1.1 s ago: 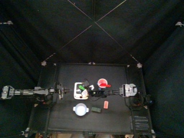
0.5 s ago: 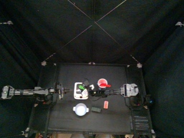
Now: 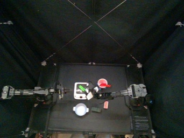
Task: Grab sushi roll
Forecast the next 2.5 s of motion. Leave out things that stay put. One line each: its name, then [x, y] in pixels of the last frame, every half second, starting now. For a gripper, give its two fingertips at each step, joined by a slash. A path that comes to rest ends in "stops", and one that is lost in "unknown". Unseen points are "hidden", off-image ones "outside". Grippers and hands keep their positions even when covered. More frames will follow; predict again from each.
right gripper: [85, 93]/[89, 88] [89, 101]/[91, 97] [92, 110]/[94, 105] [92, 111]/[94, 106] [93, 112]/[95, 106] [93, 112]/[95, 107]

